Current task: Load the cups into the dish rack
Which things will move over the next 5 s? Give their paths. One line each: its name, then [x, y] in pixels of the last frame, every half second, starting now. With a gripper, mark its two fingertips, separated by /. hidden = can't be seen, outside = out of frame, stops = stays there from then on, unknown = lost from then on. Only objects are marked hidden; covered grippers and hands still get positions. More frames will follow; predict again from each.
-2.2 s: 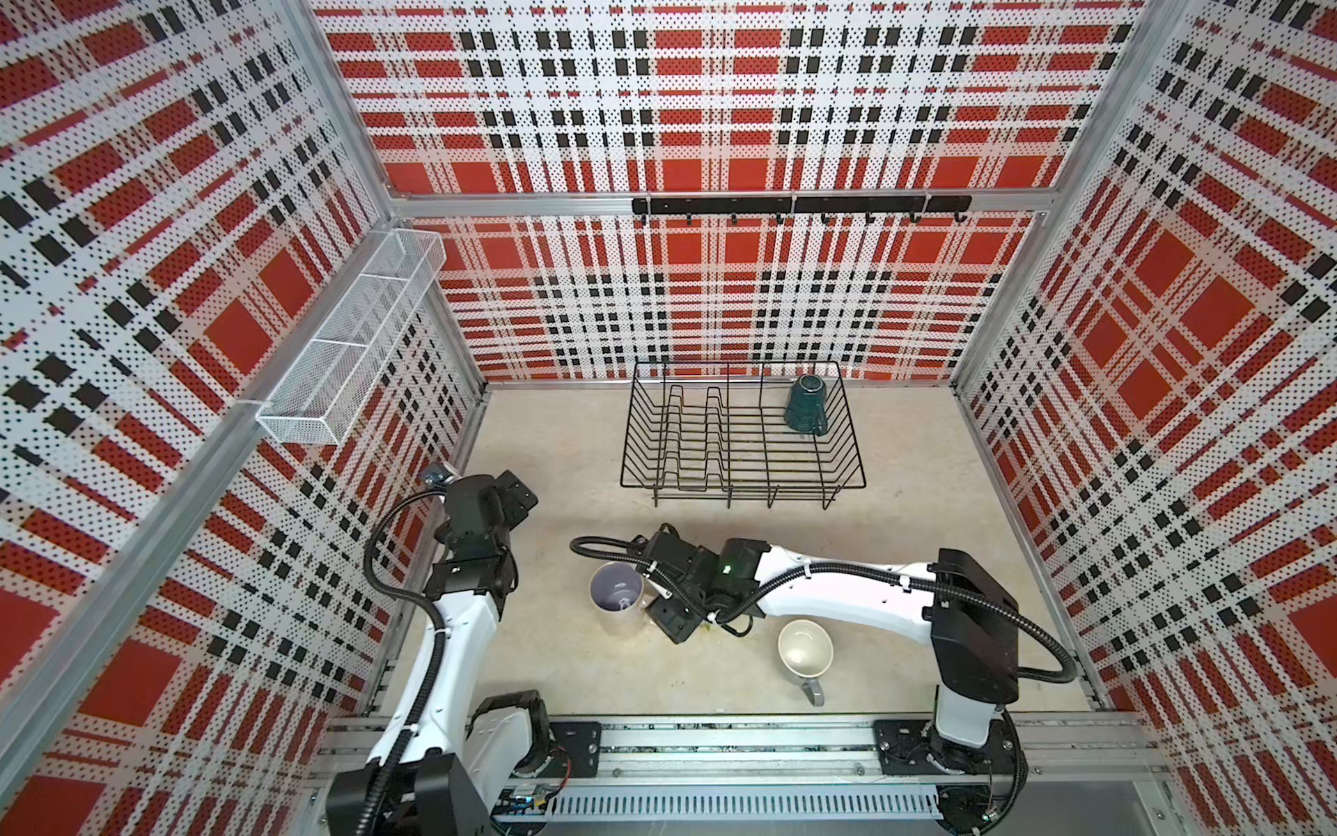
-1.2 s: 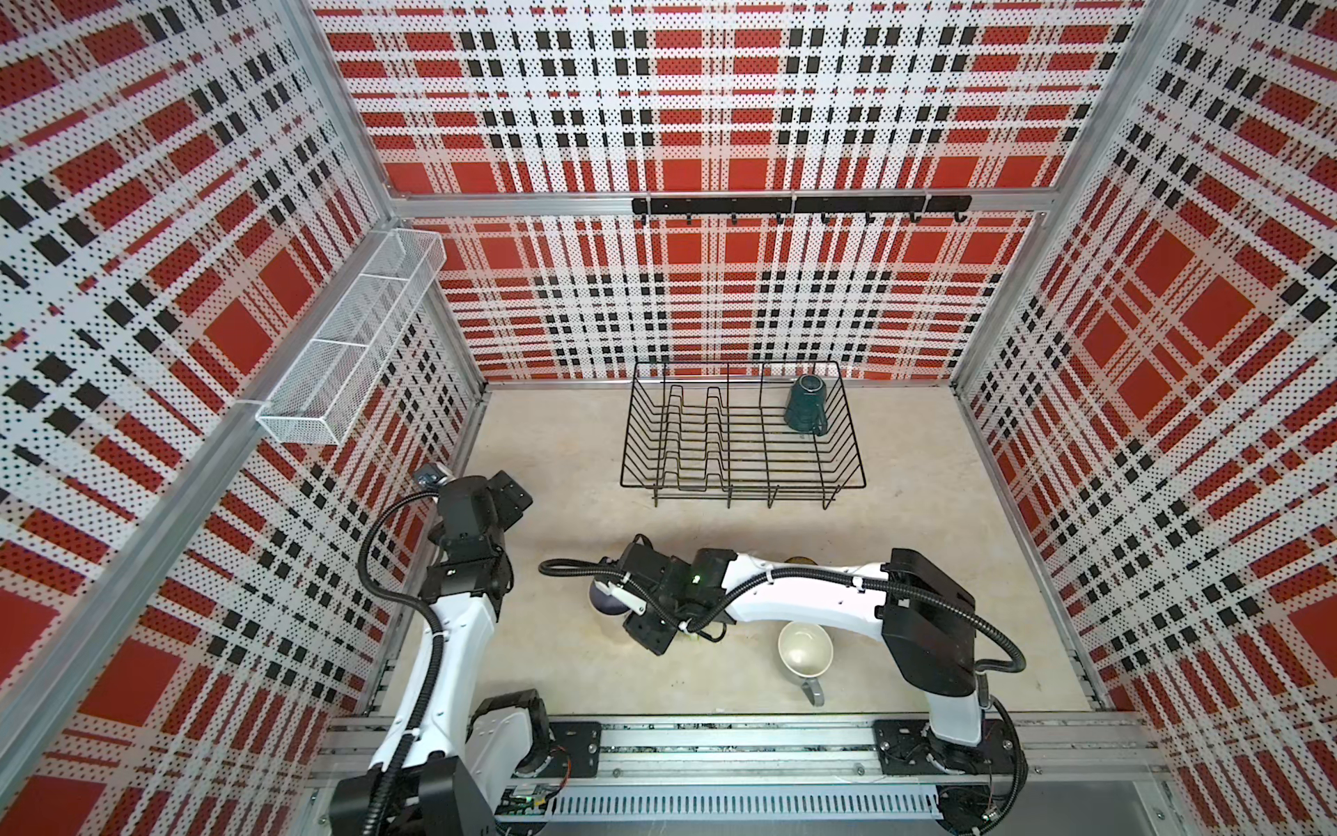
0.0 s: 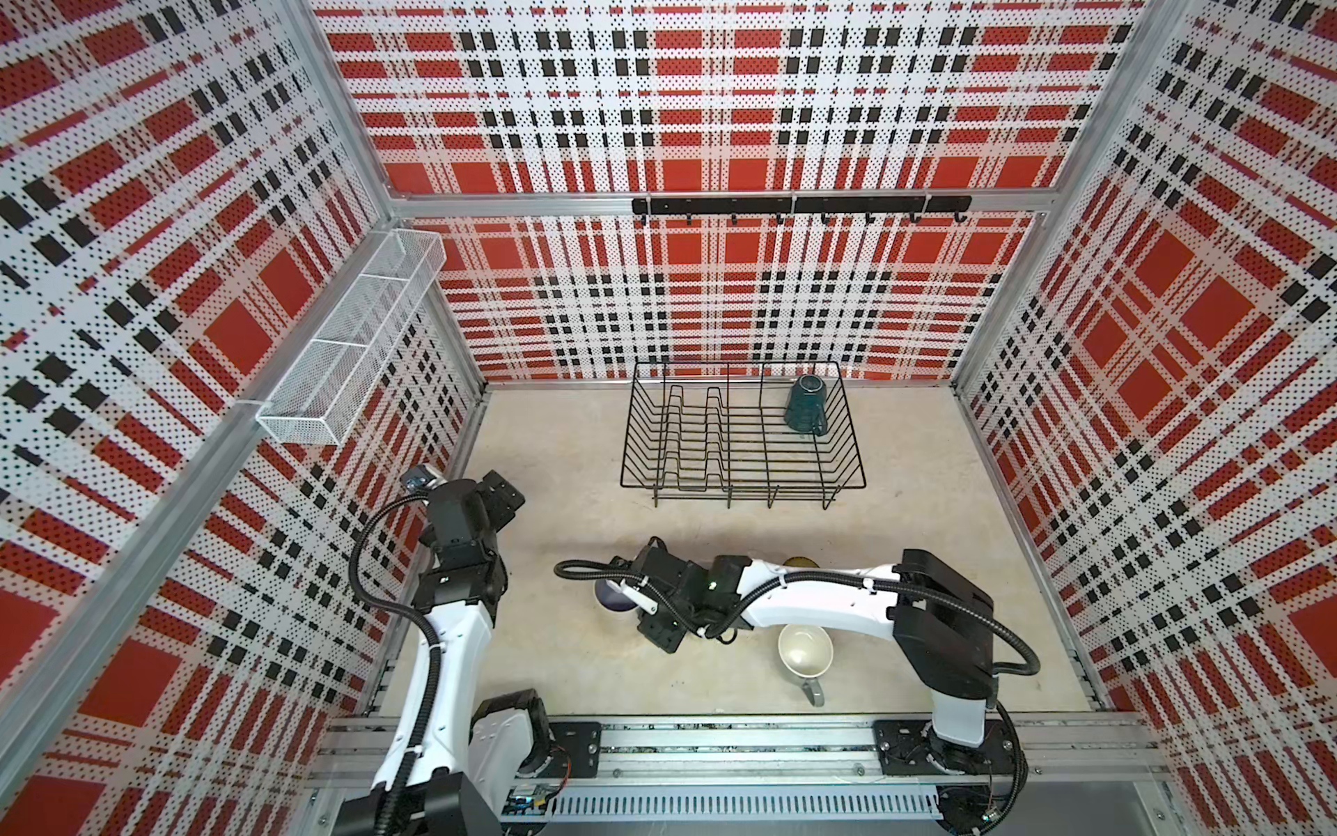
iridescent pink mug: [625, 598] [666, 508] [794, 418] [833, 401] [828, 389] [806, 385] [768, 400] [759, 403] [752, 403] [744, 405] [738, 408]
robot's left gripper: [450, 516]/[495, 477] [456, 511]/[501, 473] [545, 436]/[595, 422] [662, 413]/[703, 425] [724, 423]/[749, 447] [757, 440]/[773, 466] [763, 447]/[772, 464] [754, 450]/[760, 463] [745, 456]/[749, 466] [740, 456]/[743, 461] [733, 456]/[735, 460]
robot's right gripper: [646, 621]/[652, 611] [668, 533]/[677, 523] [790, 453]/[800, 449] [831, 432]/[837, 432] [822, 413]/[822, 412] [792, 422]/[790, 419] [757, 440]/[755, 436] [753, 446]/[751, 441] [746, 443]/[744, 438] [736, 446]/[734, 440] [733, 444]/[731, 439]

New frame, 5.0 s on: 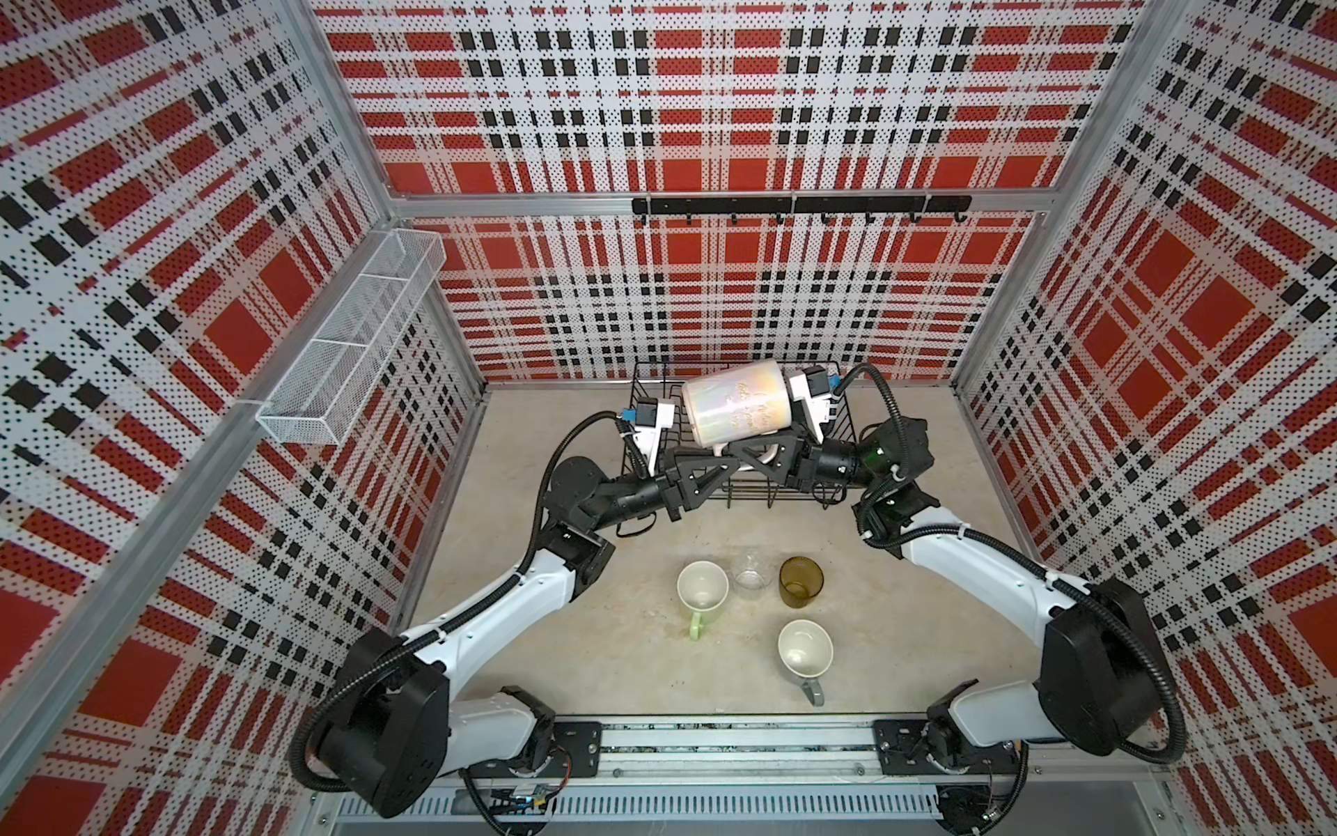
iridescent pink mug: [737, 408] [771, 387] [753, 409] [724, 432] [709, 431] [698, 425] [696, 426] [691, 422] [696, 431] [691, 439] [693, 442]
robot's left gripper: [733, 456]/[735, 460] [689, 439]/[702, 451] [696, 423]/[709, 438] [704, 424]/[719, 436] [699, 421]/[712, 429] [686, 419]/[700, 419] [681, 426]/[692, 417] [674, 424]/[685, 411] [676, 442]/[688, 421] [671, 457]/[683, 427] [672, 461]/[682, 430]
robot's right gripper: [733, 444]/[731, 439] [760, 423]/[758, 421] [743, 447]/[741, 445] [721, 472]/[719, 470] [709, 467]/[707, 466] [716, 449]/[713, 451] [733, 437]/[734, 441] [743, 443]/[753, 439] [718, 484]/[741, 445] [711, 493]/[721, 458] [712, 473]/[715, 456]

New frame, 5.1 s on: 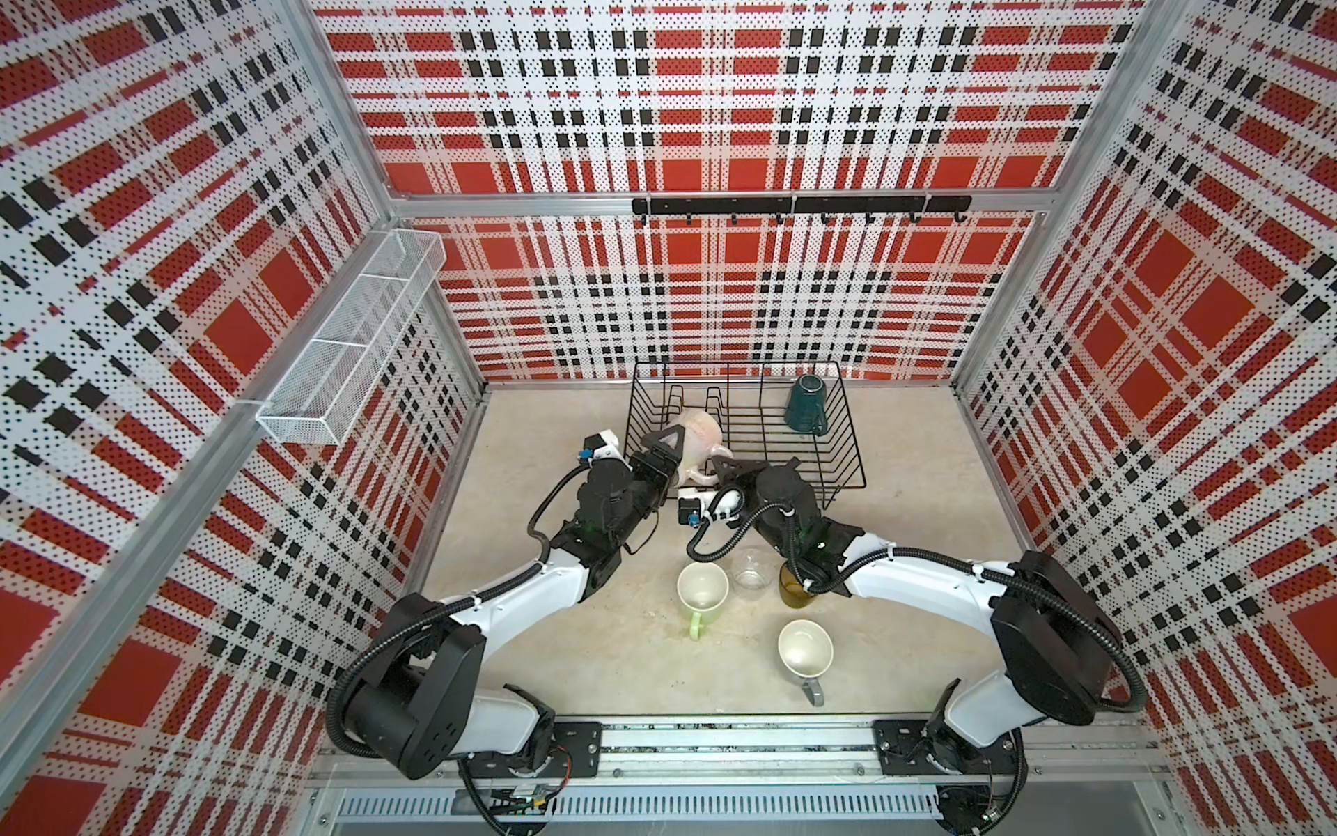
iridescent pink mug: [694, 443] [699, 445] [703, 444] [711, 441] [726, 436] [742, 428] [753, 426] [751, 403] stops
robot's left gripper: [672, 461]/[683, 429] [677, 465]/[687, 432] [682, 462]/[692, 428] [686, 463]/[696, 429] [699, 451]/[708, 416] [697, 436]/[705, 402] [677, 426]/[691, 394] [612, 422]/[635, 391] [540, 449]/[572, 414] [537, 464]/[572, 429] [537, 465]/[572, 431]
robot's right gripper: [714, 470]/[715, 458] [715, 466]/[715, 456] [723, 459]/[723, 450] [728, 460]/[729, 451] [742, 451]/[744, 442] [766, 446]/[770, 437] [775, 449]/[781, 441] [765, 424]/[773, 419] [753, 416]/[760, 412] stops

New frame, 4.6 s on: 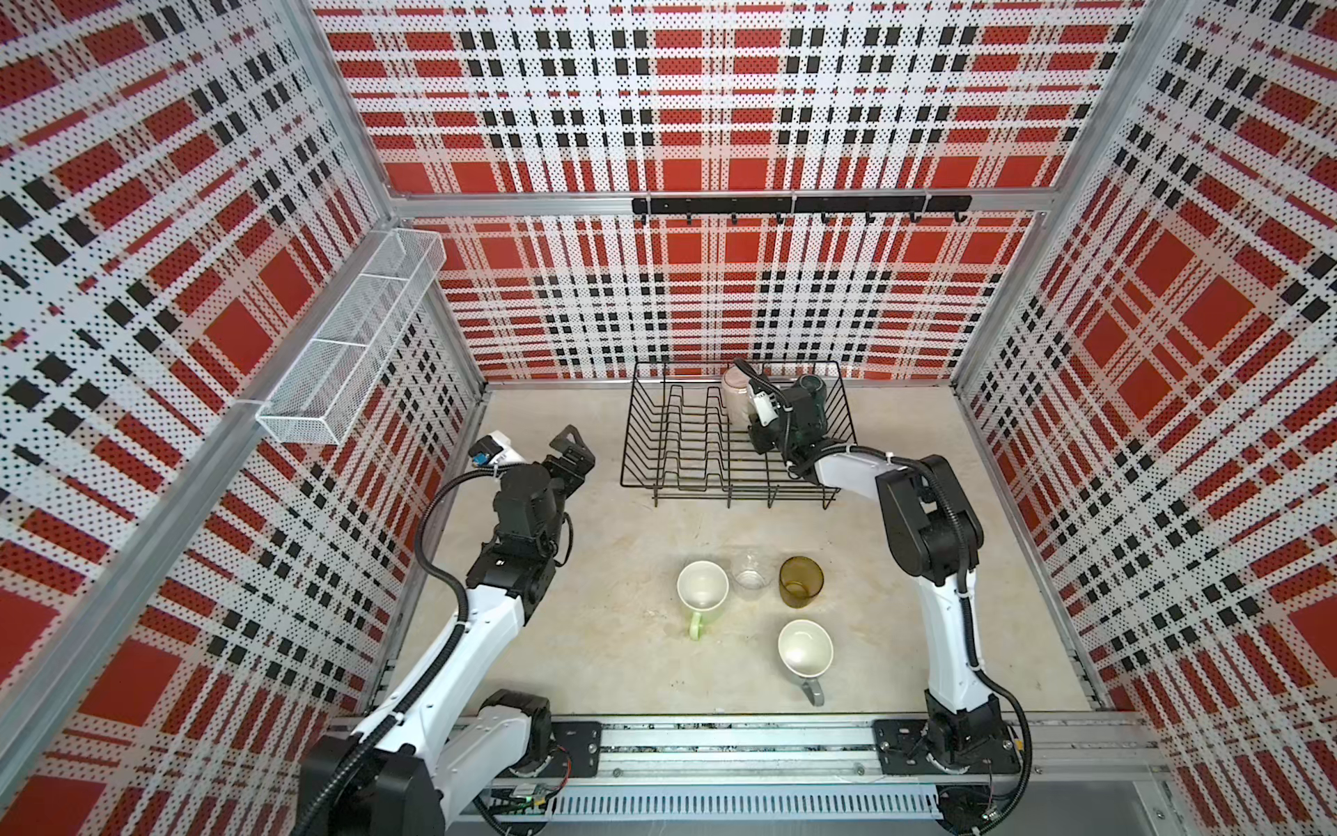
light green mug: [702, 596] [702, 596] [702, 596] [702, 596] [702, 596] [701, 596] [686, 555] [682, 502] [706, 472] [721, 472] [753, 440]
robot's left gripper: [537, 464]/[572, 429] [538, 466]/[572, 432] [532, 478]/[570, 445] [592, 489]/[636, 473] [662, 555]/[709, 559] [674, 586]/[702, 589] [663, 576]/[667, 576] [652, 488]/[655, 488] [695, 473]/[697, 475] [699, 464]/[700, 466] [677, 446]/[694, 458]
robot's right gripper: [749, 417]/[757, 413] [752, 416]/[760, 413] [753, 427]/[768, 421] [755, 419]/[775, 411] [777, 407]/[819, 391] [798, 414]/[850, 399] [780, 442]/[815, 424] [753, 489]/[768, 466] [729, 514]/[730, 502] [724, 511]/[721, 506] [723, 503]/[722, 501]

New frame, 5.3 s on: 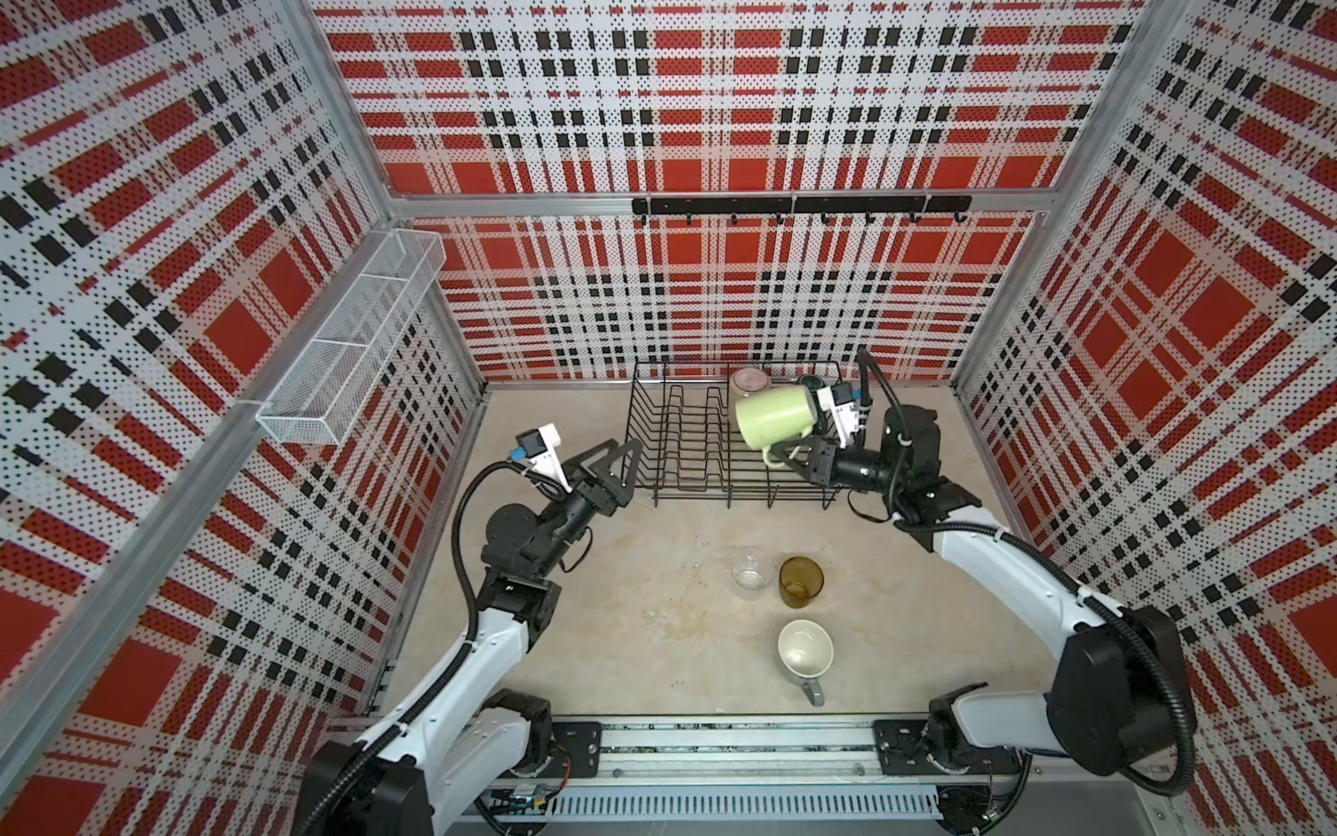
light green mug: [775, 418] [804, 426] stops
clear glass tumbler: [750, 573] [750, 573] [750, 573] [750, 573] [750, 573] [750, 573] [750, 573] [750, 573] [741, 573] [727, 536] [710, 487]
robot's left gripper: [614, 441]/[638, 442] [563, 464]/[601, 451] [545, 472]/[585, 454] [541, 472]/[581, 454] [549, 476]/[589, 459] [658, 520]/[699, 526] [726, 555]/[766, 568] [720, 566]/[751, 571] [719, 564]/[728, 565] [708, 562]/[711, 562] [674, 478]/[677, 479]
robot's right gripper: [771, 450]/[774, 450] [809, 448]/[815, 447] [814, 448]/[820, 445] [817, 450]/[827, 446] [820, 441]/[838, 434] [812, 504]/[834, 495] [825, 510]/[863, 500] [854, 473]/[914, 472] [835, 468]/[891, 463] [816, 476]/[867, 466] [776, 469]/[802, 455]

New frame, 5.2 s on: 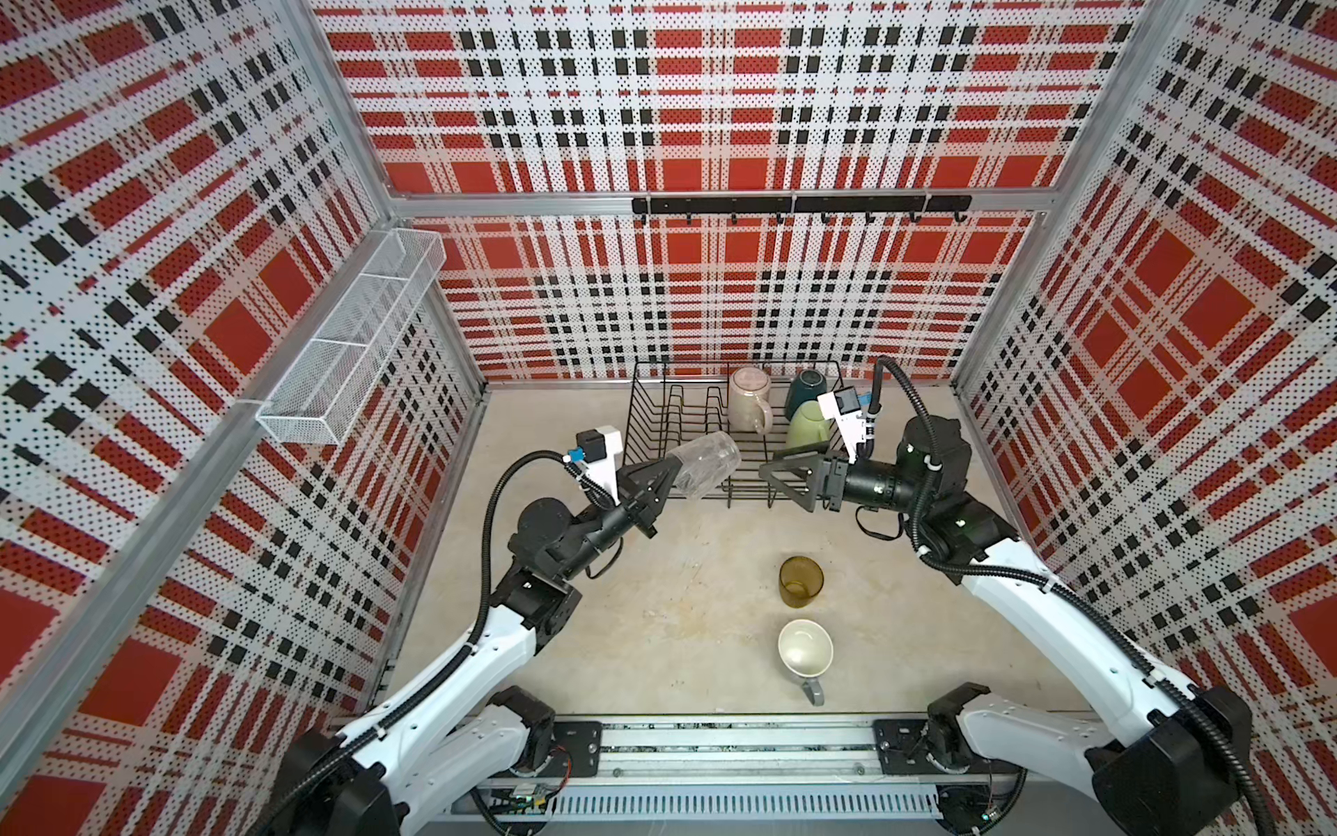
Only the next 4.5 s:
clear glass tumbler: [702, 464] [715, 462] [725, 466] [718, 453] [742, 423] [748, 440] stops
robot's left gripper: [679, 459]/[681, 461] [693, 453]/[695, 455] [700, 452]/[702, 454] [673, 445]/[683, 454] [587, 438]/[619, 442] [532, 465]/[570, 454] [534, 469]/[572, 457] [540, 469]/[577, 460] [642, 465]/[684, 478] [765, 526]/[801, 559]
robot's right gripper: [761, 471]/[774, 458] [726, 475]/[720, 469] [718, 464]/[709, 462] [710, 452]/[709, 452] [721, 414]/[747, 409] [741, 450]/[770, 441] [735, 429]/[763, 420] [733, 437]/[766, 426] [780, 411]/[828, 404] [892, 459]/[937, 475]

